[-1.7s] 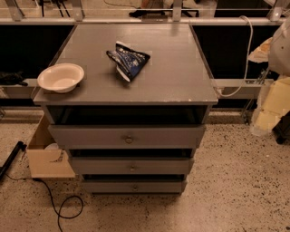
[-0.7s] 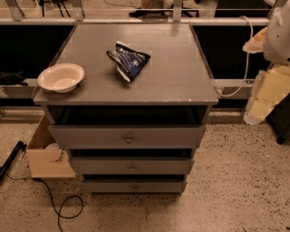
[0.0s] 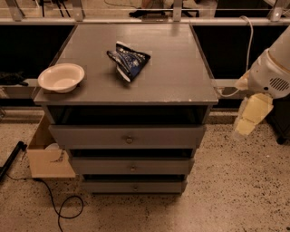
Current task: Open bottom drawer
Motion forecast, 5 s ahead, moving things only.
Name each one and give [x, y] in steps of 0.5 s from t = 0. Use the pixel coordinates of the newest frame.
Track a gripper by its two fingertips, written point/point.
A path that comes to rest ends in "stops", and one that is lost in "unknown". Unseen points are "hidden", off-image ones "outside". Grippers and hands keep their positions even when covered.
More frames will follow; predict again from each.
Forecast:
robot gripper: [237, 138]/[235, 85] [233, 144]/[231, 97] [235, 150]/[233, 107] [240, 162]/[236, 121] [242, 185]/[236, 143] [237, 192]/[232, 150] [233, 199]/[227, 157] [227, 199]/[228, 166] [223, 207]/[232, 175] [217, 208]/[231, 176] [211, 209]/[230, 177]

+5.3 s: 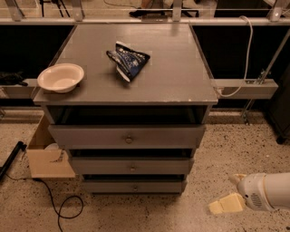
robot gripper: [207, 210]/[229, 178] [192, 205]/[218, 180] [178, 199]/[206, 179] [164, 192]/[192, 176] [150, 185]/[178, 173] [150, 192]/[179, 180] [149, 195]/[178, 183] [148, 204]/[178, 189] [148, 212]/[179, 194] [149, 207]/[181, 190] [149, 208]/[180, 188]

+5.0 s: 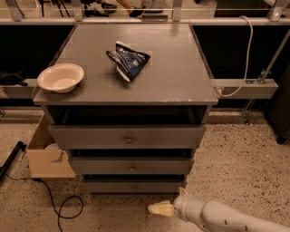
robot gripper: [149, 208]/[180, 188] [149, 207]/[180, 183] [150, 206]/[180, 178] [153, 207]/[180, 176] [160, 213]/[182, 178] [169, 215]/[191, 181] [168, 216]/[191, 183] [161, 213]/[191, 188] [154, 211]/[190, 192] [155, 211]/[189, 190] [155, 212]/[185, 184]

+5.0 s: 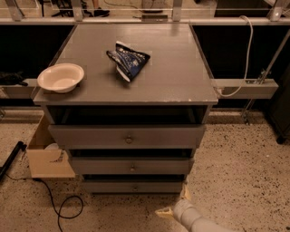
robot gripper: [155, 212]/[185, 184] [156, 211]/[180, 179] [157, 212]/[178, 178] [157, 211]/[175, 176] [159, 209]/[170, 171] [157, 210]/[169, 172] [153, 210]/[166, 173] [150, 211]/[164, 176] [149, 216]/[163, 180] [148, 218]/[162, 182] [147, 213]/[162, 179]

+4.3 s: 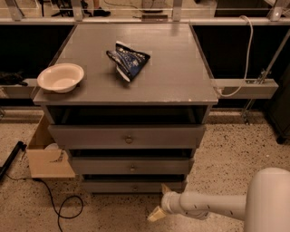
robot gripper: [148, 219]/[162, 184] [148, 215]/[162, 180] [147, 210]/[162, 177] [147, 208]/[162, 175] [147, 210]/[162, 177] [145, 211]/[160, 178] [144, 209]/[158, 177] [143, 208]/[157, 176] [143, 212]/[159, 179] [142, 211]/[157, 178] [141, 207]/[155, 175]

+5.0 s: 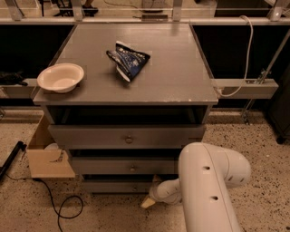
robot gripper: [141, 207]/[155, 175] [141, 206]/[153, 175] [140, 205]/[152, 175] [139, 204]/[151, 175] [140, 202]/[151, 175] [141, 202]/[152, 175] [141, 204]/[152, 176] [145, 194]/[151, 179] [146, 191]/[151, 181] [146, 193]/[151, 182] [147, 196]/[151, 185]

